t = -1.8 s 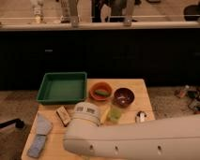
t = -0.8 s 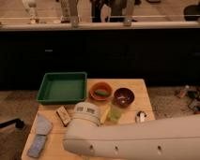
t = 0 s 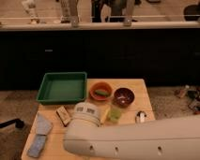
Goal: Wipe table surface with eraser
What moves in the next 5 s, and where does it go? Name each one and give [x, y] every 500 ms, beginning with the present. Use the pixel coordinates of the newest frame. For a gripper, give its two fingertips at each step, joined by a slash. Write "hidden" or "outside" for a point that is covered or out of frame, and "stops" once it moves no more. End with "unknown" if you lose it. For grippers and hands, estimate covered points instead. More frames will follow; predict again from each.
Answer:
robot's right gripper: [96, 128]/outside [94, 129]/outside [88, 128]/[77, 158] [83, 126]/[72, 155] [80, 123]/[67, 151] [75, 120]/[60, 145] [71, 118]/[56, 141] [72, 115]/[55, 136] [73, 115]/[55, 132] [73, 114]/[55, 132] [74, 117]/[55, 132]

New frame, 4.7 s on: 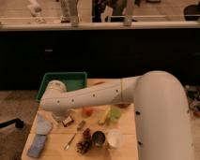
wooden block eraser: [64, 116] [64, 116] [64, 116] [64, 116] [64, 116] [64, 116] [64, 116] [64, 116] [65, 116] [63, 117] [60, 119]
robot's right gripper: [73, 115]/[55, 132] [75, 117]/[54, 130] [72, 114]/[52, 126] [69, 112]/[50, 125] [69, 111]/[51, 125] [69, 112]/[51, 125] [71, 112]/[53, 125] [70, 113]/[55, 125] [66, 117]/[62, 120] [61, 119]/[60, 120] [59, 121]/[58, 122]

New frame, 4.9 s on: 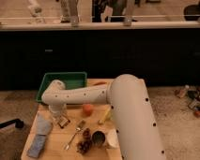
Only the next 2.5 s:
wooden block eraser: [60, 118] [63, 120] [71, 117] [66, 118] [64, 120] [68, 119]
robot's right gripper: [59, 121]/[58, 122] [62, 122]/[61, 123] [70, 119]/[69, 120] [65, 119]/[64, 120] [61, 122]/[60, 123] [66, 122]/[65, 123]

